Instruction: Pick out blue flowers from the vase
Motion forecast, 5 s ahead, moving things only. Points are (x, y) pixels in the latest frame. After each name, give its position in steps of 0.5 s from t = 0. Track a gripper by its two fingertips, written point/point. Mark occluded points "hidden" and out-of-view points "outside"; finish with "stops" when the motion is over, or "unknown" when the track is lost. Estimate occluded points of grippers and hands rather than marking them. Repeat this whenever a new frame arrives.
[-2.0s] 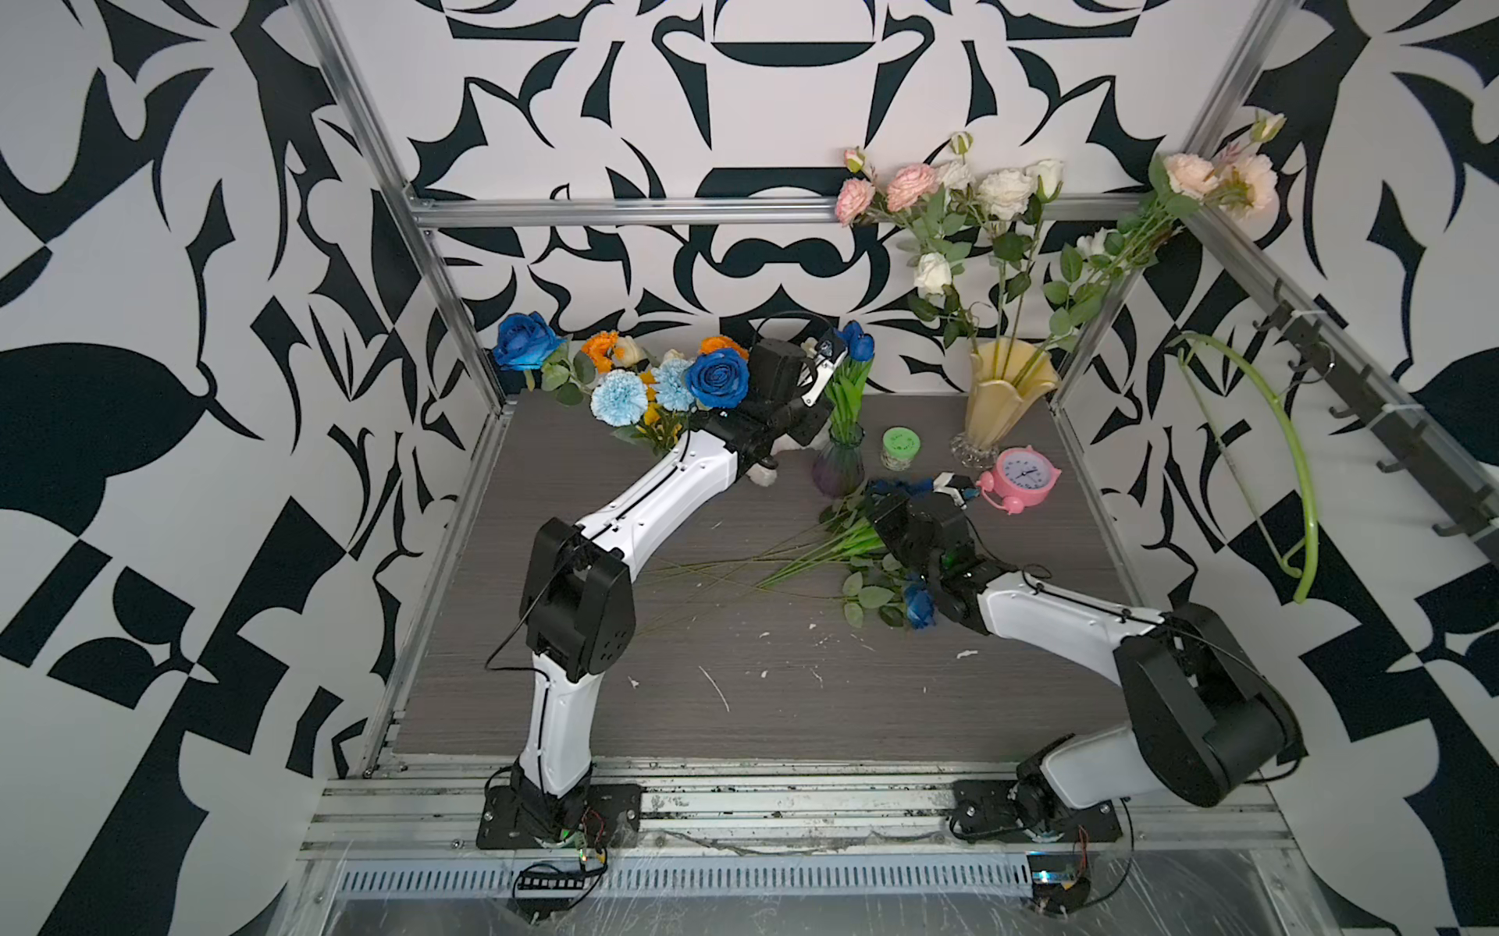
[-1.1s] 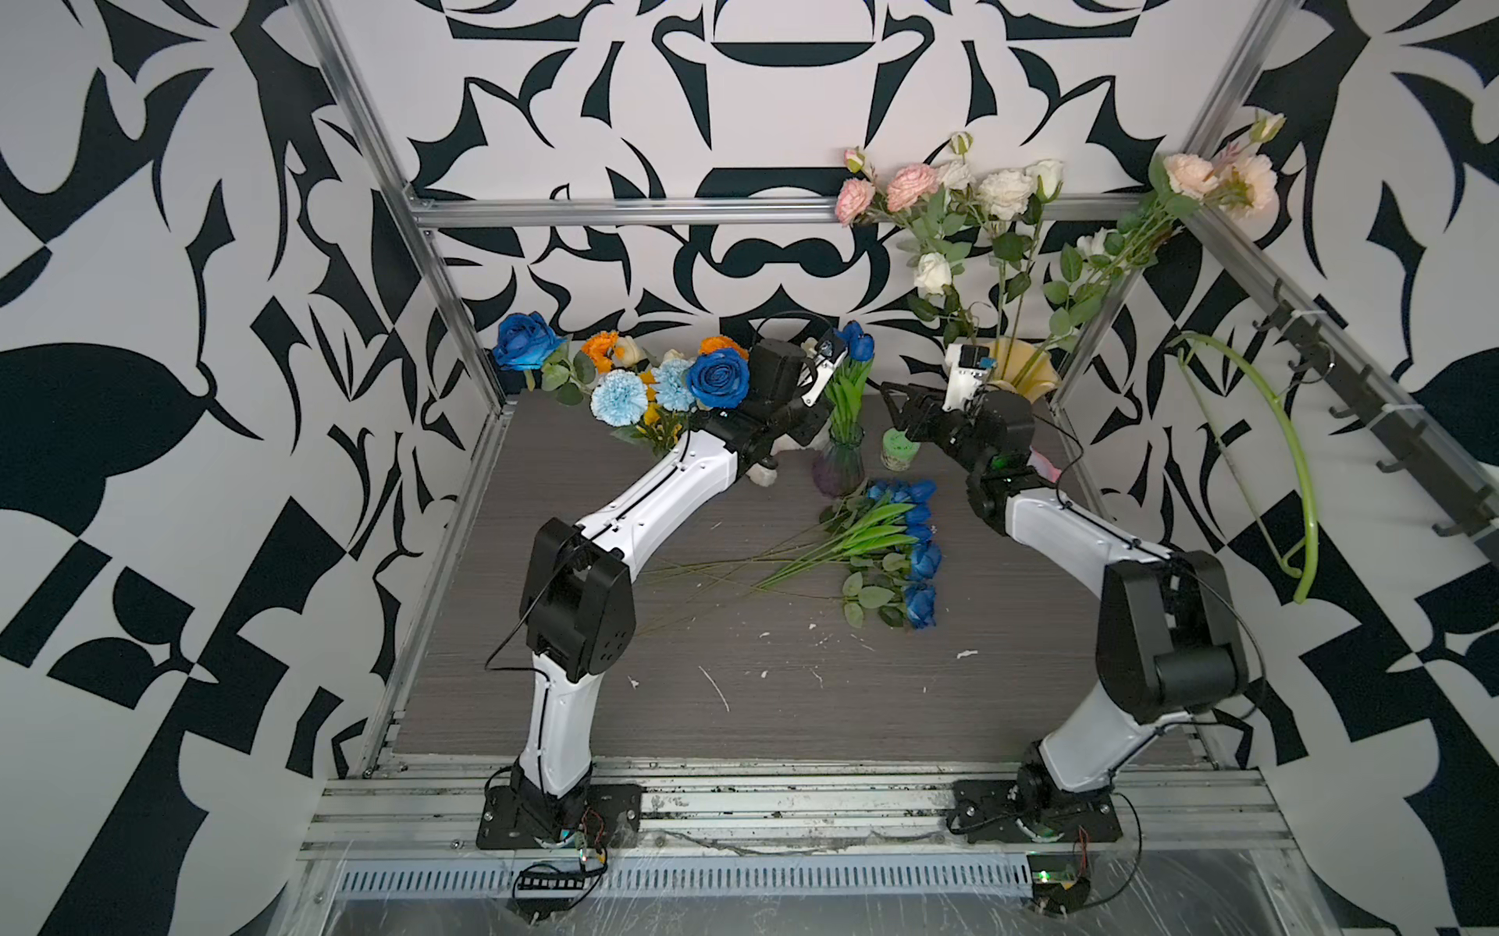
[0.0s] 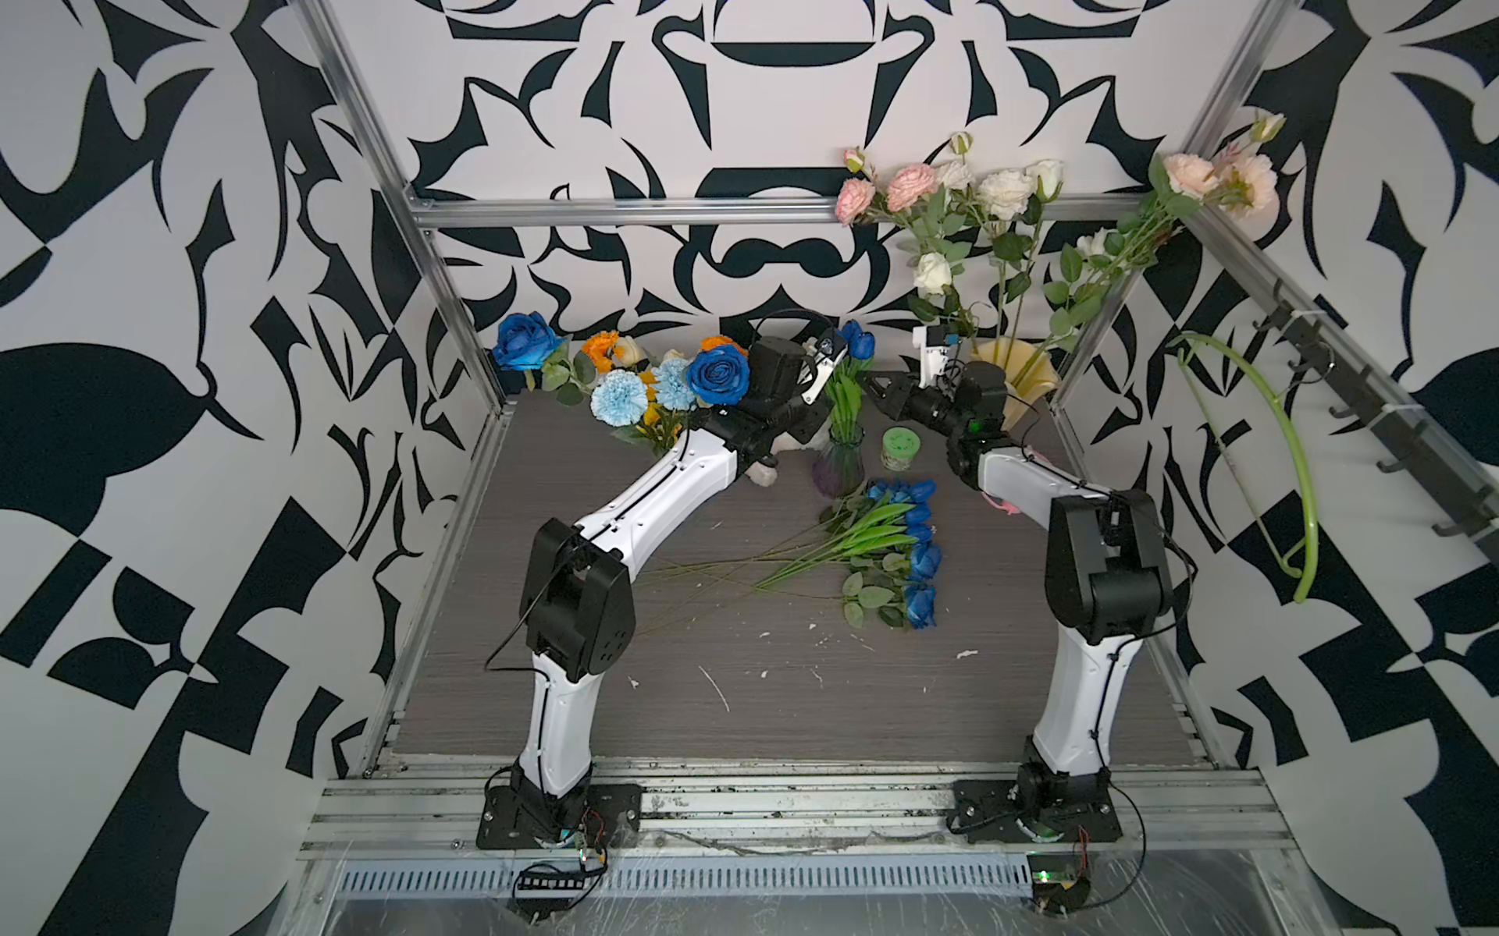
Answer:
blue tulip: (850, 393) (852, 391) (878, 370) (917, 389) (929, 406) (933, 422) (937, 438) (857, 475) (876, 482) (871, 517) (873, 556)
robot's right gripper: (859, 385)/(866, 385) (857, 390)/(857, 390) (886, 368)/(886, 368) (927, 392)/(927, 392) (932, 436)/(932, 436) (981, 429)/(981, 429) (947, 446)/(947, 446) (874, 482)/(874, 482) (889, 486)/(889, 486) (892, 510)/(892, 510) (882, 498)/(902, 511)

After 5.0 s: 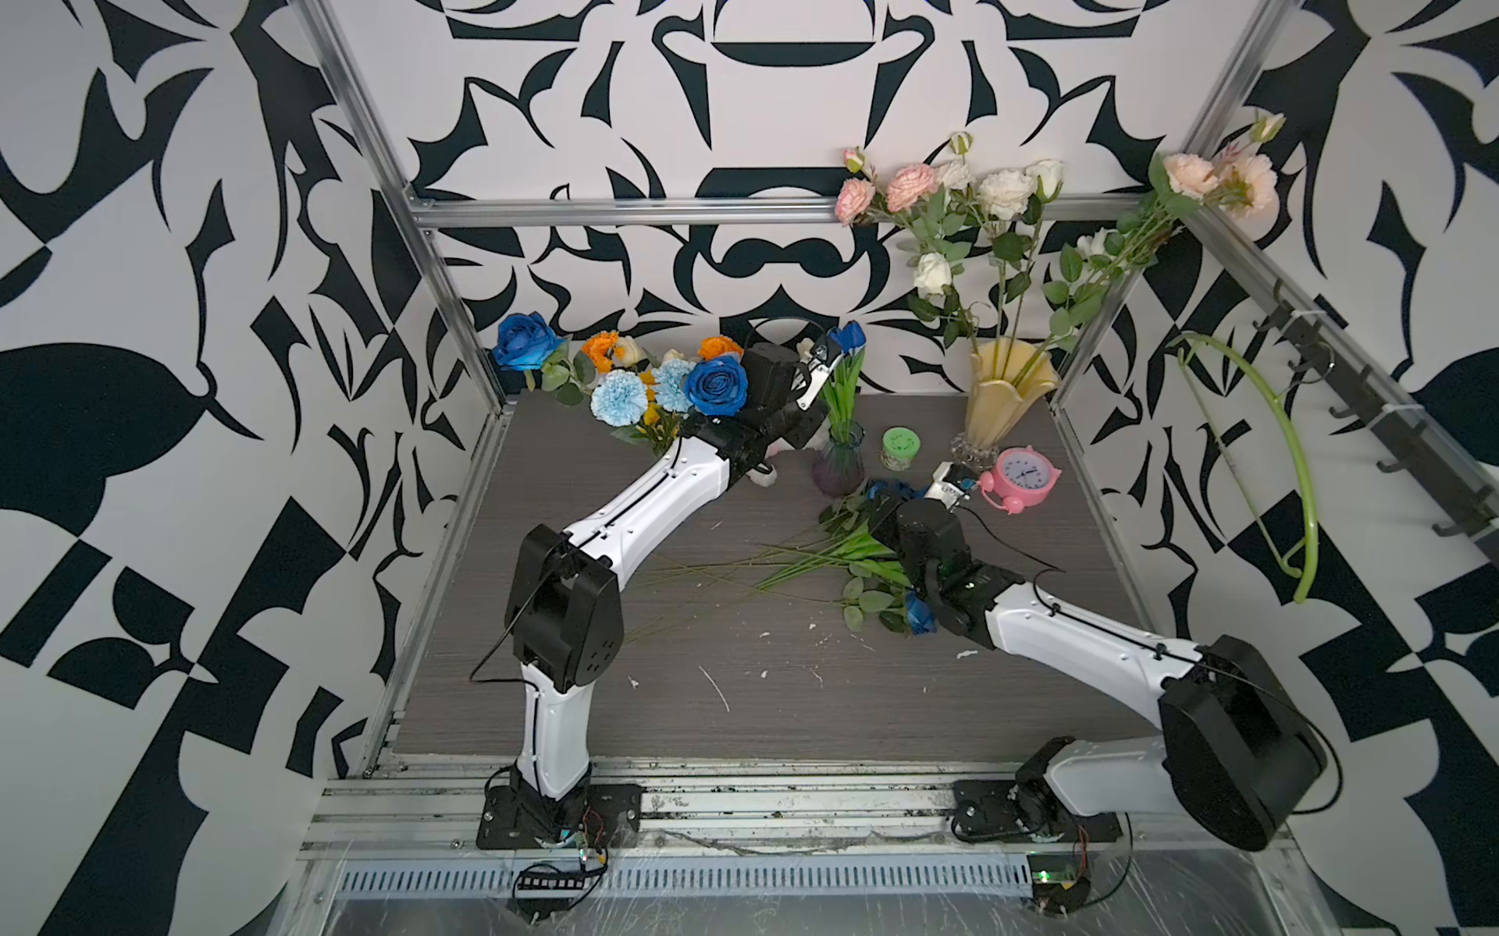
blue tulip: (843, 391) (843, 391) (843, 391) (844, 389) (859, 376) (903, 364) (929, 403) (894, 463) (853, 491) stops
robot's right gripper: (882, 500)/(901, 513) (900, 403)/(923, 413) (851, 380)/(868, 383) (846, 374)/(858, 376) (854, 373)/(854, 373) (913, 347)/(913, 347) (948, 397)/(948, 397) (904, 461)/(904, 461) (873, 490)/(873, 490) (871, 493)/(883, 506) (888, 412)/(911, 422)

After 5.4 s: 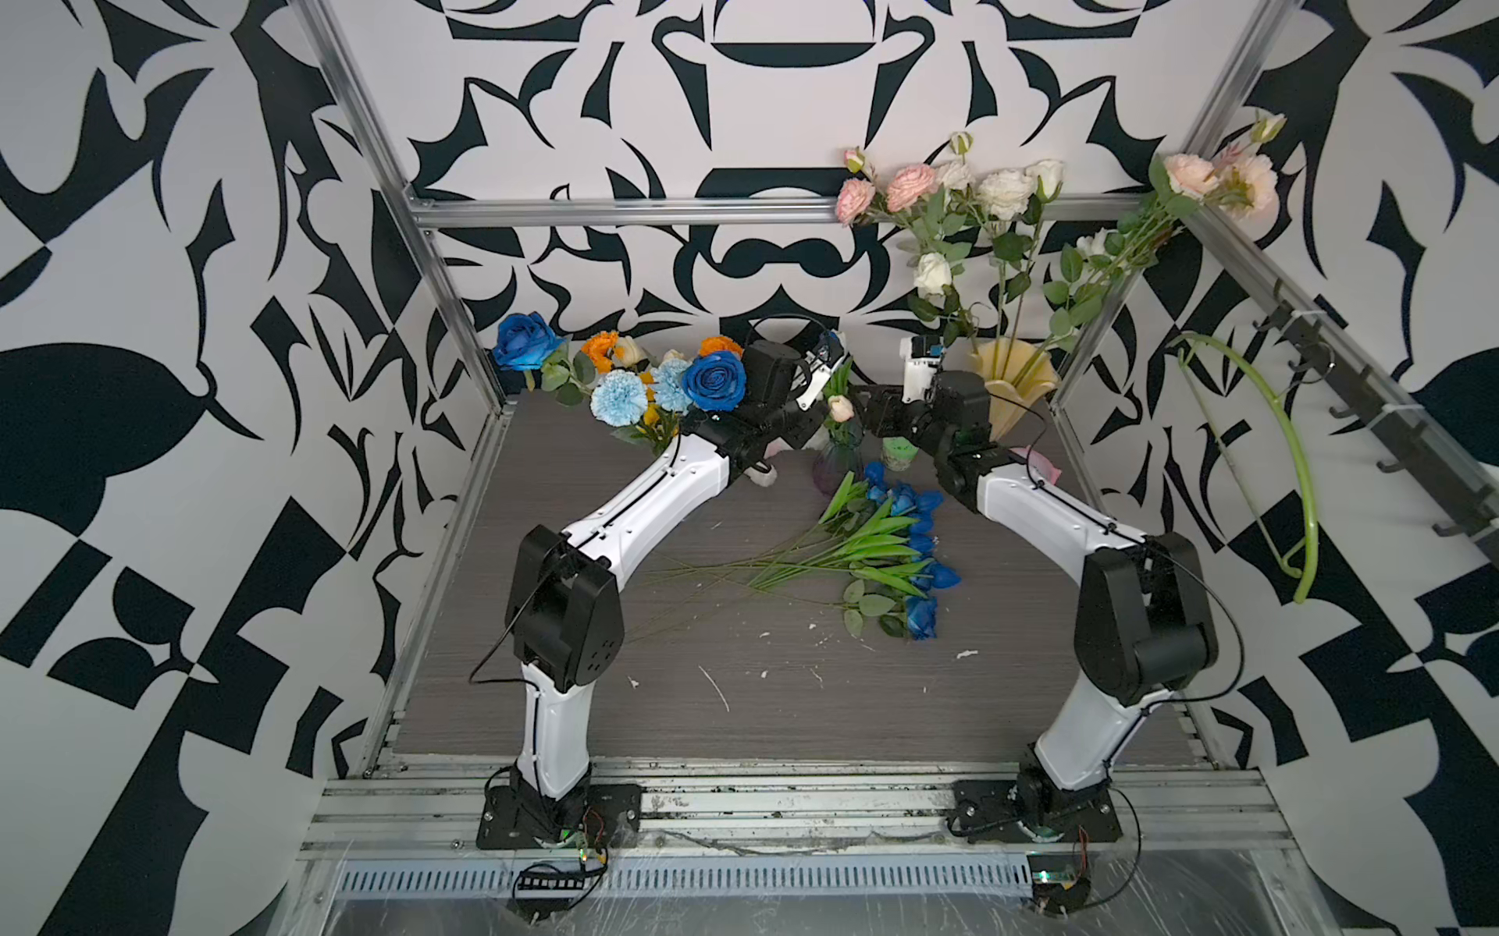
blue tulip: (836, 386) (837, 384) (838, 381) (854, 382) (899, 389) (944, 397) (946, 419) (909, 454) (872, 489) (856, 508) (857, 510)
robot's right gripper: (854, 398)/(876, 398) (841, 397)/(862, 395) (839, 396)/(849, 395) (854, 386)/(854, 386) (902, 386)/(902, 386) (955, 395)/(955, 395) (955, 445)/(955, 445) (874, 495)/(874, 495) (878, 493)/(884, 503) (864, 478)/(886, 491) (828, 446)/(857, 445)

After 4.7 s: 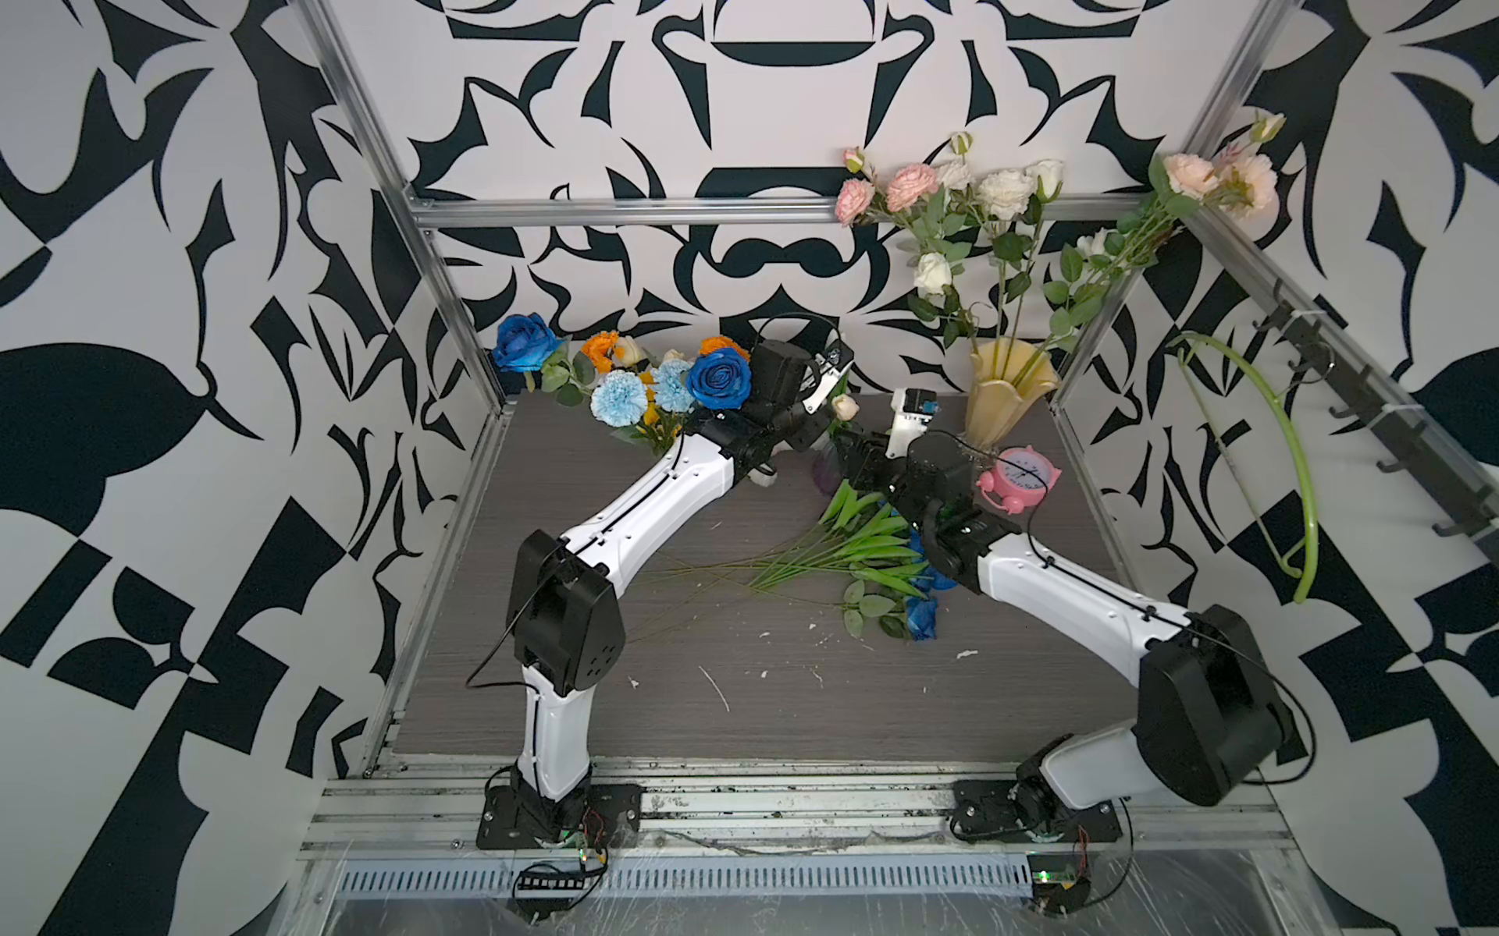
blue rose: (710, 409) (714, 409) (714, 413) (684, 422) (660, 437) (665, 449) (646, 443) (615, 431) (600, 423) (601, 405) (602, 386)
robot's left gripper: (805, 388)/(827, 411) (809, 388)/(833, 413) (819, 382)/(844, 410) (835, 358)/(863, 391) (834, 346)/(866, 382) (827, 357)/(859, 396) (808, 350)/(841, 386) (786, 346)/(819, 377) (785, 357)/(814, 384) (790, 350)/(819, 377) (788, 336)/(817, 362)
robot's right gripper: (843, 441)/(870, 445) (847, 431)/(876, 431) (851, 414)/(878, 416) (847, 400)/(879, 396) (835, 416)/(866, 411) (832, 396)/(866, 389) (833, 386)/(871, 375) (834, 394)/(873, 381) (852, 385)/(894, 357) (777, 518)/(801, 490) (746, 531)/(768, 507)

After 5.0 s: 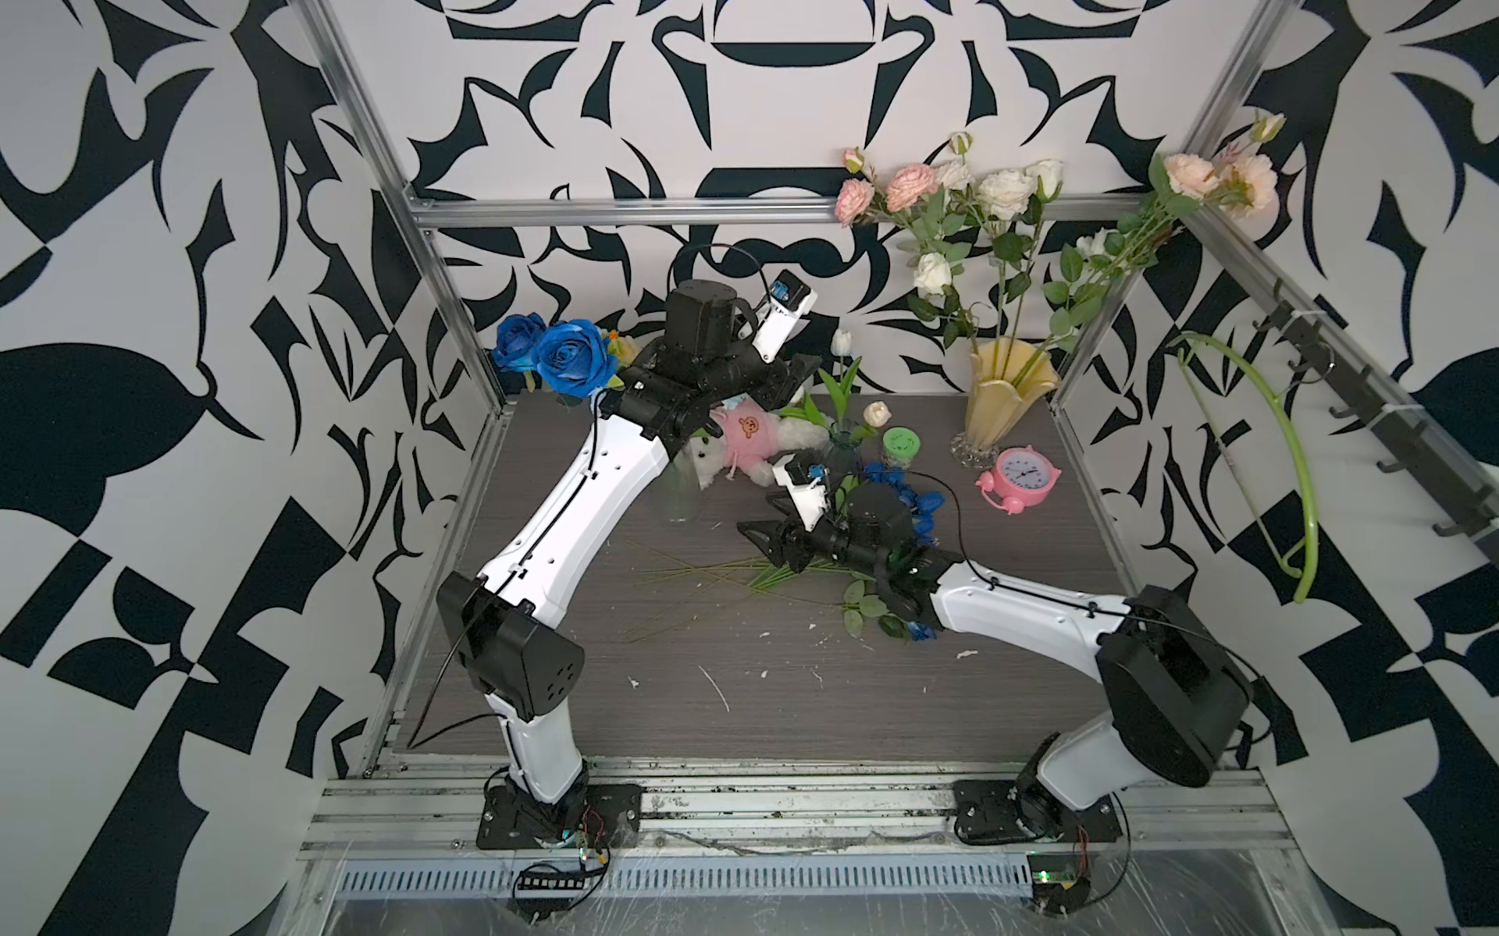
blue rose: (602, 386) (571, 335) (553, 378) (538, 445) (530, 486) stops
robot's left gripper: (788, 336)/(817, 362) (773, 309)/(802, 332) (763, 313)/(789, 334) (779, 312)/(805, 337) (806, 331)/(830, 360) (830, 340)/(856, 380) (801, 371)/(833, 418) (795, 475)/(825, 513) (753, 493)/(791, 515) (686, 492)/(729, 497) (599, 486)/(644, 480)
robot's right gripper: (746, 531)/(768, 507) (725, 510)/(748, 485) (717, 493)/(741, 466) (718, 496)/(742, 469) (718, 496)/(743, 469) (723, 504)/(747, 477) (729, 501)/(755, 473) (742, 502)/(769, 474) (771, 497)/(799, 473) stops

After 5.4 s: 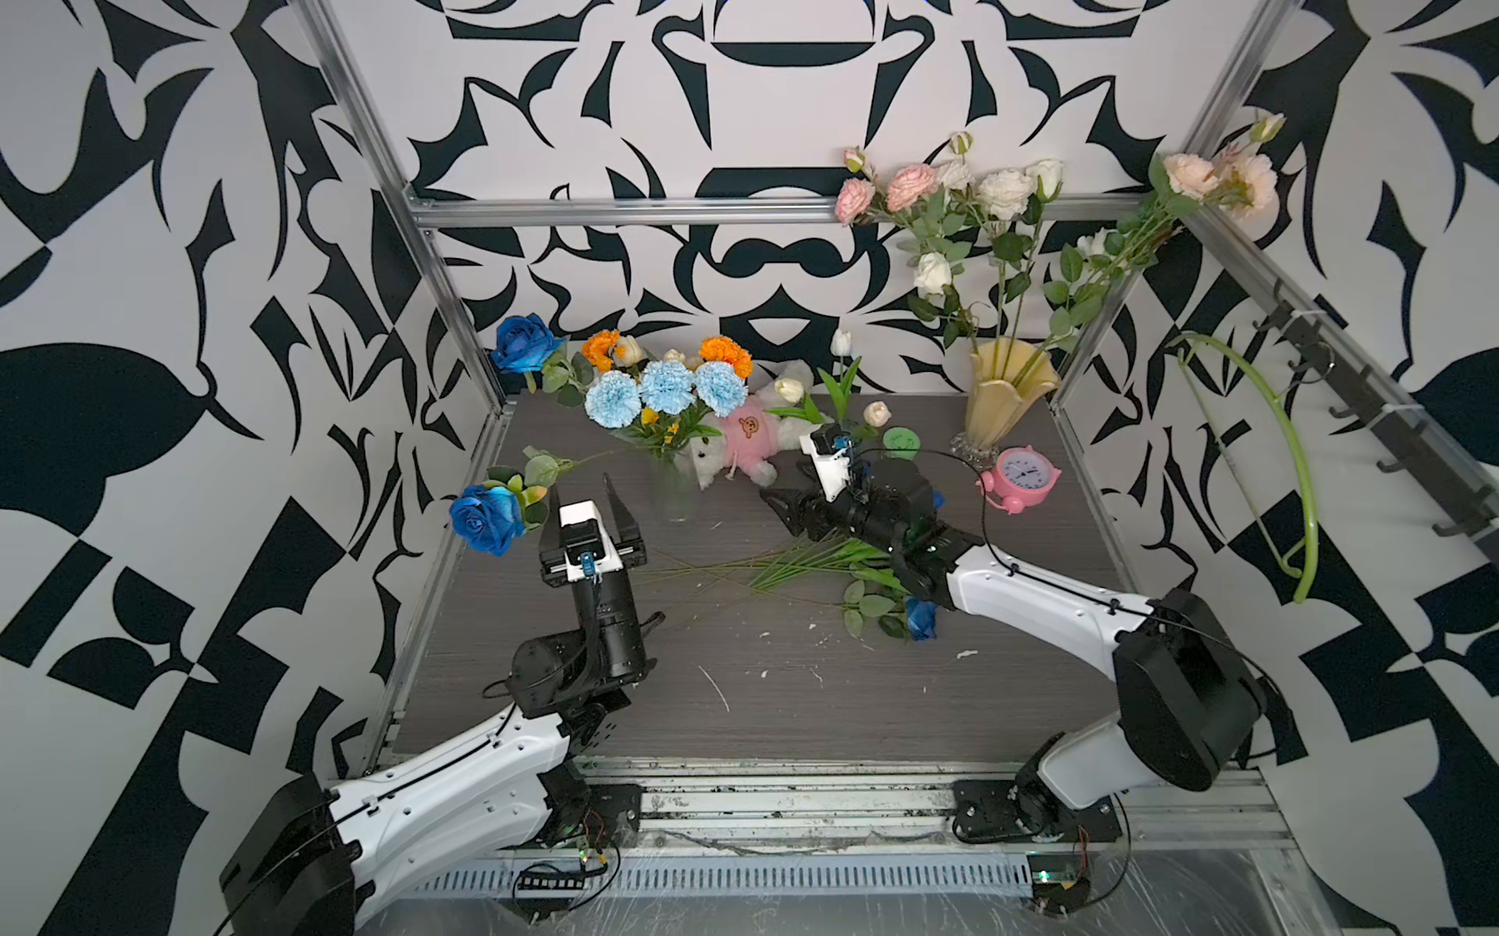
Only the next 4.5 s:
blue rose: (532, 489) (522, 487) (536, 463) (549, 427) (535, 397) (452, 385) (459, 395) (703, 462) (836, 519) (864, 539)
robot's left gripper: (558, 488)/(605, 477) (541, 459)/(593, 449) (560, 421)/(599, 417) (592, 388)/(593, 388) (586, 360)/(587, 360) (525, 347)/(526, 347) (527, 337)/(529, 338) (721, 443)/(721, 444) (822, 527)/(823, 527) (859, 537)/(859, 538)
robot's right gripper: (769, 497)/(797, 474) (766, 497)/(795, 474) (763, 497)/(791, 475) (769, 490)/(796, 471) (775, 485)/(801, 467) (782, 475)/(808, 458) (825, 437)/(853, 427) (882, 384)/(910, 379) (910, 372)/(937, 372) (908, 388)/(937, 388)

